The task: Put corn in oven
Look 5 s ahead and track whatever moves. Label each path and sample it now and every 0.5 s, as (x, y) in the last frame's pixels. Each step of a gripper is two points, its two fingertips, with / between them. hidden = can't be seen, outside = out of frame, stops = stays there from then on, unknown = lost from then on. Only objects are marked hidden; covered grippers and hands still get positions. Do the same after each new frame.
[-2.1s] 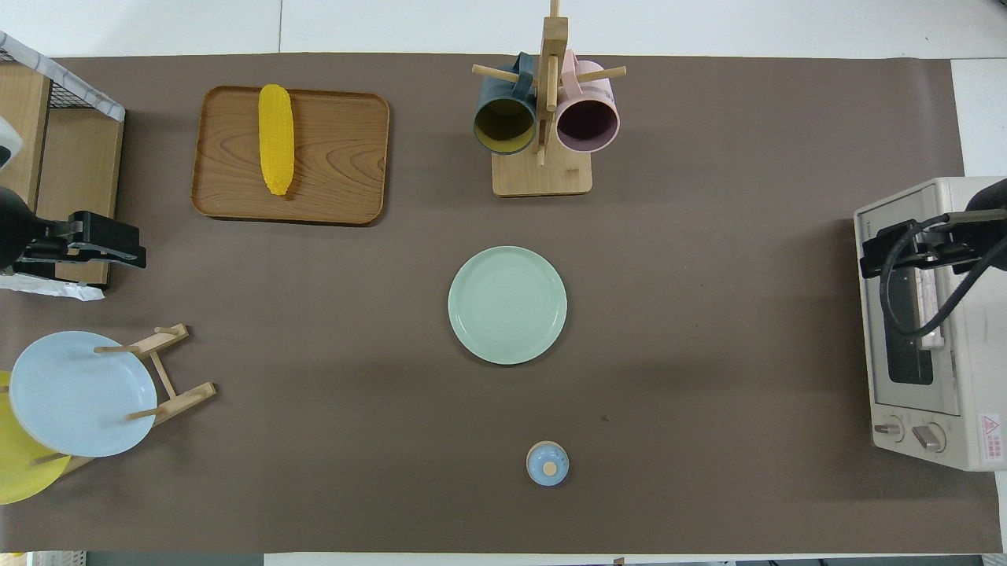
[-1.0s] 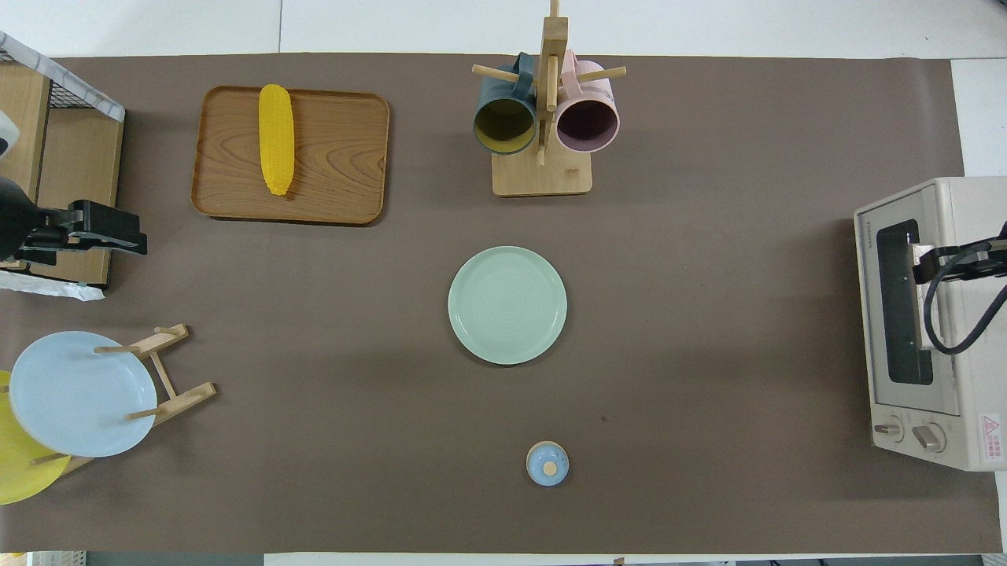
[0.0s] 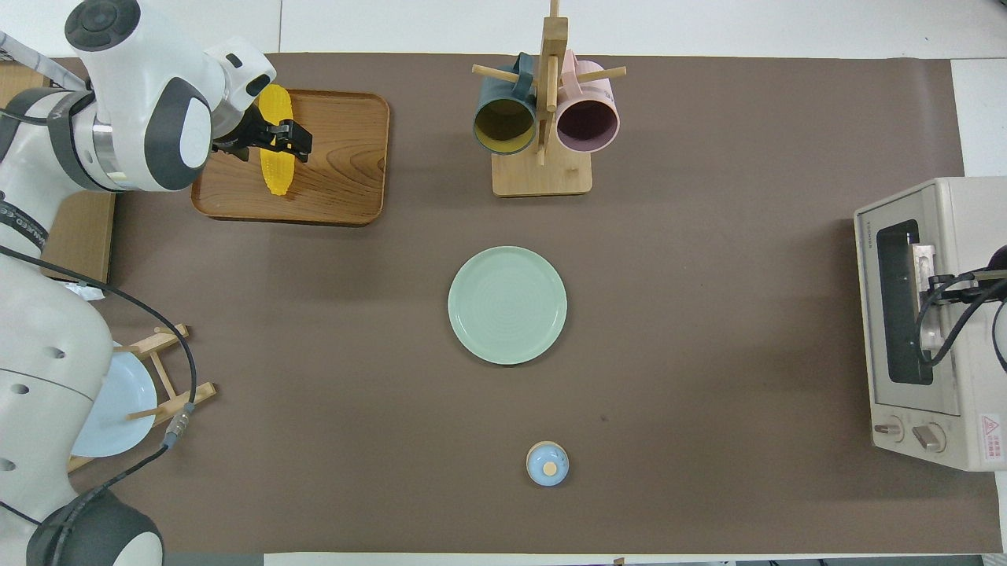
yellow corn cob: (277, 140) (277, 140) (278, 141) (273, 137) (337, 184) (472, 285) (508, 307) stops
toaster oven door with glass window: (908, 299) (904, 299) (875, 301) (846, 303) (825, 306) (817, 308) stops
robot's left gripper: (300, 152)/(245, 152) (302, 137)/(250, 137) (296, 134)/(265, 133) (291, 128)/(259, 129) (367, 198)/(329, 201) (490, 258)/(454, 259) (530, 289)/(497, 288) (525, 293)/(492, 292) (494, 267)/(437, 269) (334, 199)/(266, 214) (211, 221)/(131, 226)
robot's right gripper: (938, 295)/(938, 295) (930, 295)/(929, 295) (868, 287)/(868, 287) (796, 277)/(795, 278) (765, 281)/(764, 281) (751, 284)/(751, 284) (737, 262)/(725, 264) (748, 243)/(687, 254) (740, 245)/(678, 256) (647, 261)/(583, 271) (486, 295)/(426, 300)

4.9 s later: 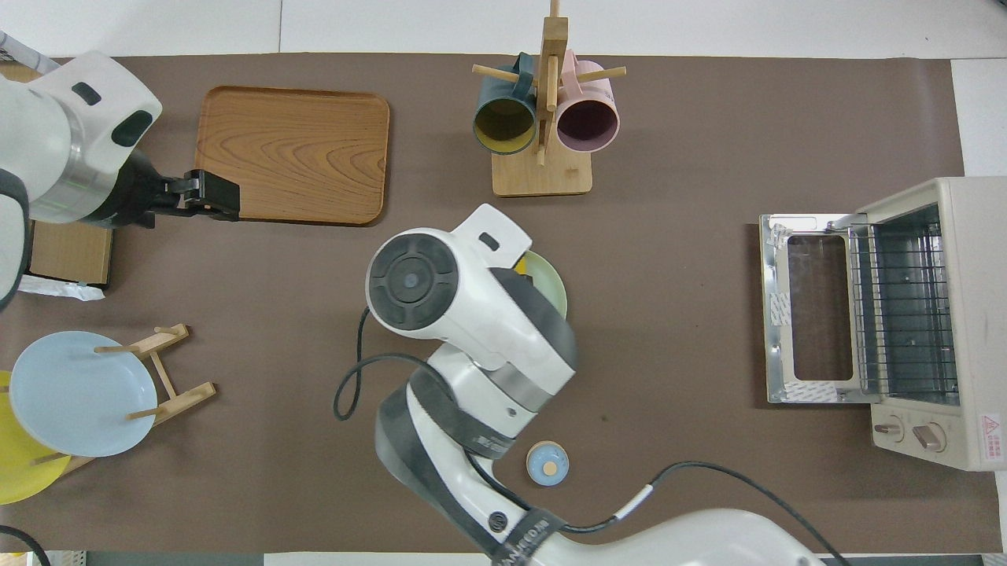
yellow corn cob: (507, 305) (507, 305) (507, 305) (509, 304) (516, 302) (663, 269) (772, 272) hidden hidden hidden hidden
light green plate: (507, 305) (507, 305) (507, 305) (510, 305) (519, 303) (672, 271) (782, 278) hidden hidden hidden hidden
robot's left gripper: (229, 208)/(151, 216) (150, 247)/(65, 254) (147, 240)/(64, 249) (135, 258)/(50, 267) stops
robot's right gripper: (514, 289)/(451, 296) (455, 301)/(403, 308) (459, 304)/(424, 308) (468, 310)/(449, 313) (491, 293)/(490, 293) (612, 276)/(611, 277) (754, 294)/(753, 294) (793, 311)/(792, 311) (847, 308)/(845, 309) (861, 307)/(843, 311) (838, 298)/(806, 308)

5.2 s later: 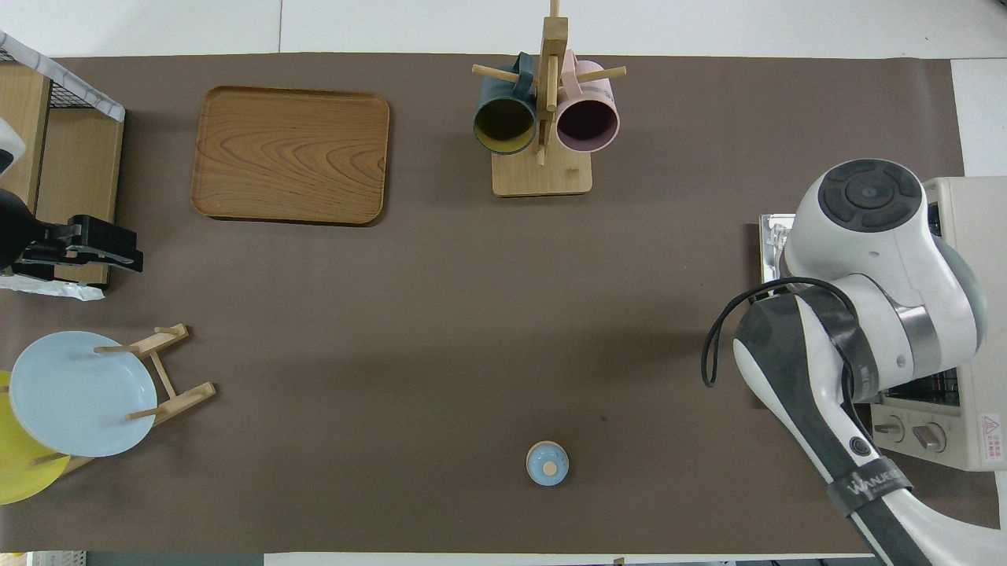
toaster oven door with glass window: (817, 308) (817, 308) (817, 308) (819, 307) (836, 305) (888, 299) (906, 299) stops
robot's right gripper: (799, 309)/(773, 316) (752, 331)/(752, 331) (755, 348)/(754, 348) (760, 351)/(759, 351) (791, 341)/(791, 341) (904, 325)/(904, 325) (947, 310)/(944, 311) (943, 256)/(895, 273) (933, 254)/(851, 273) (945, 254)/(862, 270) (949, 254)/(867, 269)

